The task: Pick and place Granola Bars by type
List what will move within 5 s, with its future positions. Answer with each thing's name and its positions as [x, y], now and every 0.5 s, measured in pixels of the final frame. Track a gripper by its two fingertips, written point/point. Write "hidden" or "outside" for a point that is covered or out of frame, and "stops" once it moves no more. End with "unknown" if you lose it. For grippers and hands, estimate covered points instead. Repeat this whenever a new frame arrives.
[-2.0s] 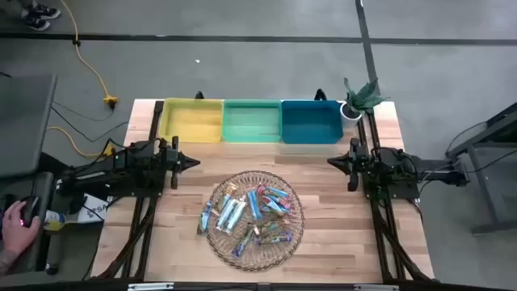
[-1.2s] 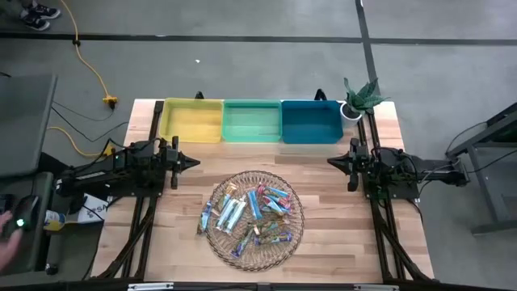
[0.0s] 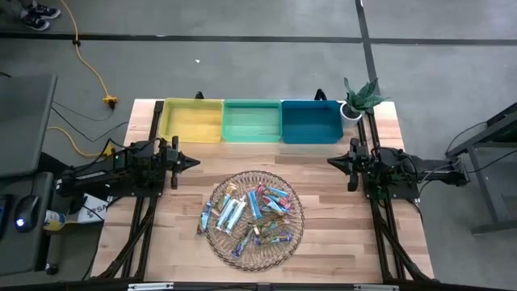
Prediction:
robot's left gripper: [200, 163]/[200, 163] [201, 158]/[201, 158] [200, 152]/[200, 152] [200, 155]/[200, 155] [167, 137]/[167, 137] [166, 140]/[166, 140] [176, 166]/[176, 166] [177, 186]/[177, 186] [183, 199]/[183, 200] [182, 204]/[192, 208] [188, 211]/[198, 216]

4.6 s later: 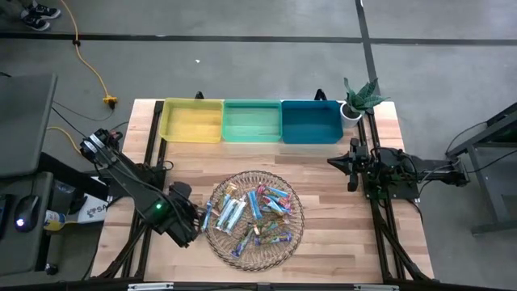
light blue granola bar: [204, 218] [204, 218] [204, 218] [204, 218] [204, 218] [205, 218] [205, 217] [206, 217] [208, 216] [212, 216] [207, 201]
robot's left gripper: [182, 205]/[193, 208] [187, 211]/[197, 216] [197, 210]/[205, 214] [201, 216]/[208, 219] [202, 218]/[209, 221] [202, 217]/[209, 220] [202, 217]/[209, 220] [204, 218]/[207, 219] [207, 217]/[209, 218] [216, 218]/[217, 220] [217, 200]/[217, 203]

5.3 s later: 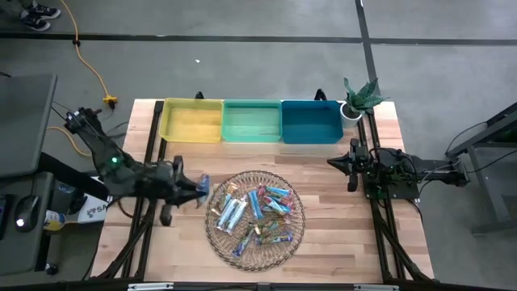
light blue granola bar: [203, 190] [194, 170] [186, 150] [153, 99] [155, 84] [181, 72] [185, 75] [191, 97] [196, 107] [200, 113] [204, 120]
robot's left gripper: [207, 189]/[206, 193] [192, 153]/[193, 156] [190, 146]/[191, 150] [159, 101]/[161, 104] [156, 79]/[158, 82] [186, 69]/[189, 71] [182, 77]/[185, 77] [190, 96]/[193, 96] [195, 107]/[197, 107] [200, 112]/[202, 113] [203, 118]/[206, 119]

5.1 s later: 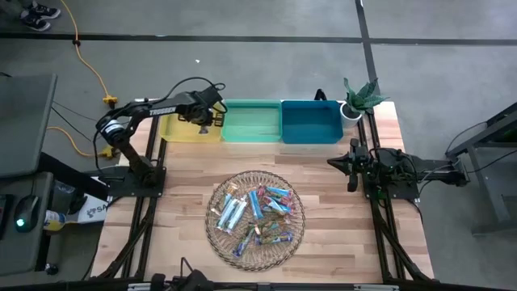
robot's left gripper: [204, 120]/[206, 121] [209, 121]/[215, 122] [211, 114]/[220, 116] [224, 117]/[230, 121] [220, 154]/[220, 163] [226, 191]/[232, 200] [240, 218]/[248, 225] [240, 220]/[249, 228] [241, 226]/[250, 234] stops

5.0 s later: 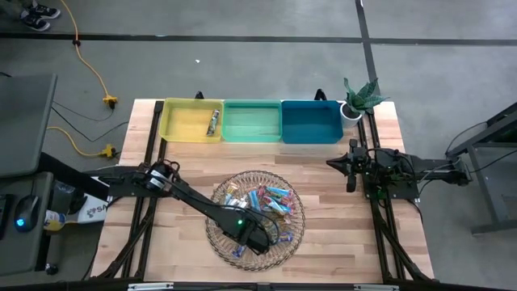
dark blue and silver granola bar: [243, 242] [243, 242] [244, 243] [244, 244] [246, 234] [250, 217] [241, 188] [224, 168] [177, 122] [154, 105] [153, 99]
robot's left gripper: [243, 228]/[251, 236] [245, 232]/[254, 240] [246, 233]/[251, 238] [248, 234]/[250, 237] [246, 226]/[248, 229] [249, 203]/[252, 206] [241, 181]/[243, 185] [228, 161]/[230, 166] [182, 116]/[184, 121] [161, 100]/[164, 105] [157, 93]/[161, 97]

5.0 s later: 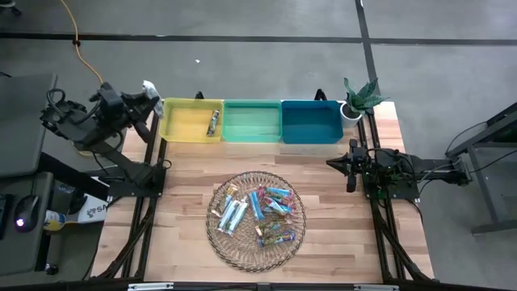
dark blue and silver granola bar: [153, 99] [148, 93] [146, 85] [172, 66] [190, 80] [193, 107] [196, 119] [197, 122] [198, 123] [198, 123] hidden
robot's left gripper: [157, 93]/[161, 97] [147, 84]/[151, 87] [145, 78]/[149, 81] [193, 61]/[197, 64] [189, 73]/[192, 74] [196, 101]/[199, 102] [194, 115]/[198, 116] [195, 120]/[199, 121] [196, 115]/[205, 117] [213, 104]/[219, 109] [235, 139]/[237, 149]

